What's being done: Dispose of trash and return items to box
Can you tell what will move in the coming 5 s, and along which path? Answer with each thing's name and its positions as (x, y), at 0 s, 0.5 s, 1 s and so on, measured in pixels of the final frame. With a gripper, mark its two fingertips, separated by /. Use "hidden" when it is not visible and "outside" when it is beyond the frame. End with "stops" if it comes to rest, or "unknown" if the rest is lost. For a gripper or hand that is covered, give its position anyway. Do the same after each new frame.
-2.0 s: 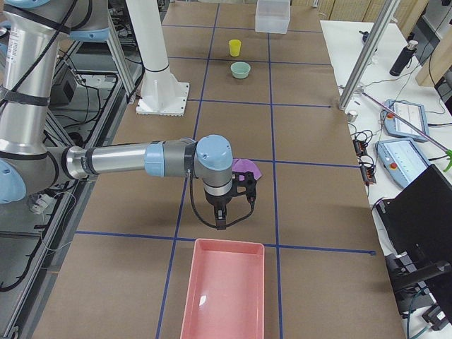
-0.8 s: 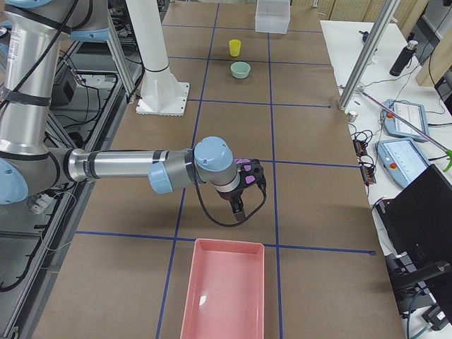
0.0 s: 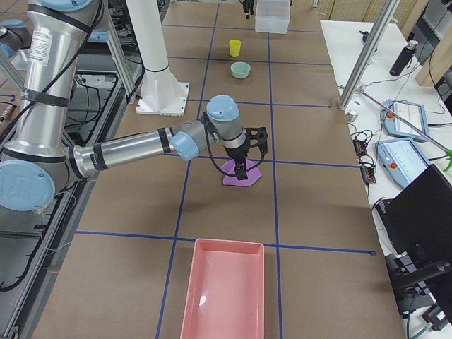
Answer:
yellow cup: (234, 48) (234, 48) (234, 48) (234, 48) (248, 32) (264, 15) (277, 2) (273, 8) (270, 13) stops
robot's left gripper: (249, 18)/(246, 22) (240, 33)/(238, 37) (235, 42)/(233, 46) (233, 47)/(233, 47) (242, 30)/(242, 30) outside outside (269, 9)/(268, 11) (272, 4)/(268, 10) outside (252, 15)/(250, 22)
robot's right gripper: (245, 158)/(245, 179) (244, 159)/(244, 178) (243, 160)/(242, 178) (239, 159)/(239, 176) (237, 157)/(237, 174) (241, 150)/(241, 167) (244, 150)/(245, 166) (244, 150)/(244, 166) (243, 151)/(243, 167) stops

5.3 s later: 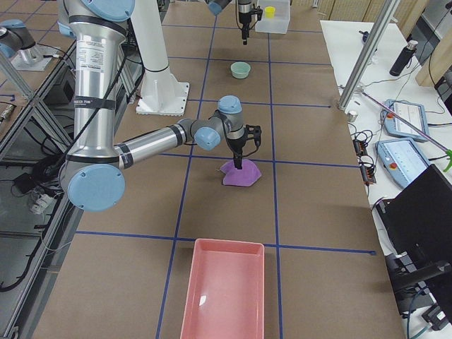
purple cloth: (241, 173) (241, 173) (241, 173) (241, 173) (241, 173) (241, 173) (241, 173) (241, 172) (242, 172) (247, 172) (252, 172)
mint green bowl: (240, 70) (243, 67) (246, 64) (256, 48) (272, 17) (279, 4) (277, 16) (277, 21) stops
robot's left gripper: (245, 40)/(243, 47) (241, 65)/(240, 72) (241, 70)/(240, 72) (258, 39)/(258, 39) outside (279, 3)/(279, 3) (277, 15)/(276, 15) (278, 12)/(276, 16) outside outside outside
robot's right gripper: (240, 154)/(240, 169) (240, 156)/(240, 170) (241, 159)/(241, 171) (241, 158)/(241, 169) (240, 156)/(240, 168) (240, 156)/(240, 167) (240, 156)/(240, 167) (240, 157)/(240, 167) (239, 162)/(239, 162) (241, 159)/(241, 159) (250, 158)/(250, 158)

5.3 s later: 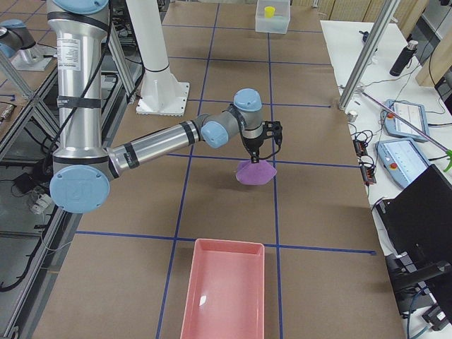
purple cloth: (256, 172) (256, 192) (250, 219) (241, 245) (232, 263) (223, 281) (220, 286) stops
robot's right gripper: (256, 162)/(256, 162) (259, 178)/(259, 179) (255, 205)/(255, 206) (239, 243)/(239, 245) (218, 275)/(218, 276) (221, 268)/(221, 279) (236, 226)/(235, 253) (238, 208)/(236, 234) (233, 212)/(232, 237) (229, 218)/(226, 243) (230, 216)/(227, 242)

